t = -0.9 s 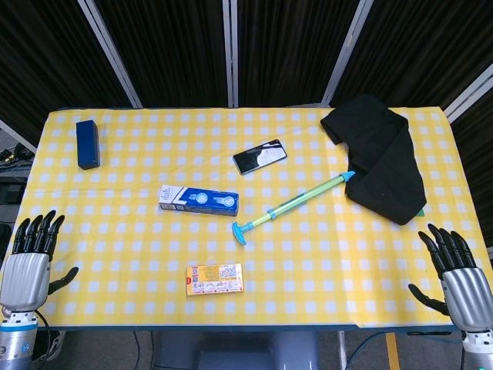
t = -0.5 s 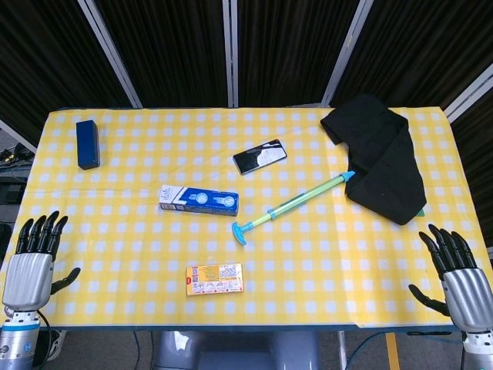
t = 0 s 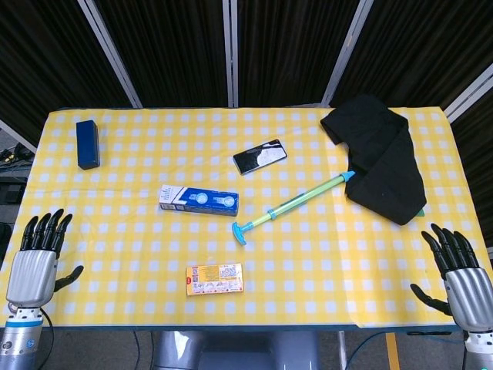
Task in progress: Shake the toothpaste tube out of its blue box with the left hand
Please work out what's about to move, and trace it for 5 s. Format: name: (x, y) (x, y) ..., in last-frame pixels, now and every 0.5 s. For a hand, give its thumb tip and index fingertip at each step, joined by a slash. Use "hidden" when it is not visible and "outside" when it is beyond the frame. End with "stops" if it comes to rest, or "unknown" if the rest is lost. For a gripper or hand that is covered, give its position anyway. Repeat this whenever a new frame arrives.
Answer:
blue toothpaste box: (199, 200) (199, 200) (199, 200) (199, 200) (199, 200) (199, 200) (199, 194) (206, 182) (230, 162) (239, 157) (241, 156)
left robot hand: (82, 267)/(72, 214) (113, 234)/(115, 187) (156, 212)/(168, 168) (188, 212)/(205, 170) (201, 218)/(218, 179) (207, 221)/(223, 186) (209, 212)/(224, 180) (218, 195)/(229, 165) (241, 175)/(247, 147) (249, 170)/(255, 142) (250, 168)/(256, 140)
right robot hand: (411, 285)/(422, 232) (418, 281)/(433, 227) (425, 276)/(443, 221) (430, 271)/(451, 217) (434, 269)/(456, 215) stops

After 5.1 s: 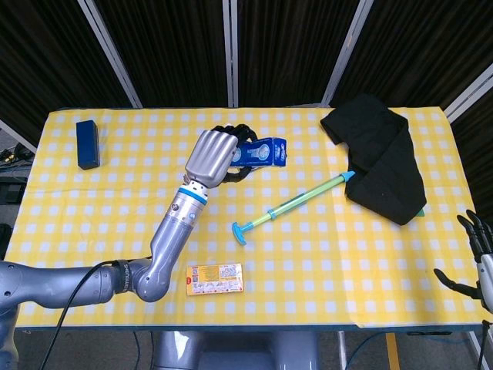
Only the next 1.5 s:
blue toothpaste box: (241, 156) (219, 188) (225, 204) (228, 210)
left robot hand: (250, 168)/(256, 140) (229, 200)/(239, 172) (203, 215)/(217, 172) (144, 237)/(148, 188)
right robot hand: (434, 270)/(458, 215) (434, 271)/(457, 217) (429, 272)/(450, 218) (424, 274)/(441, 220)

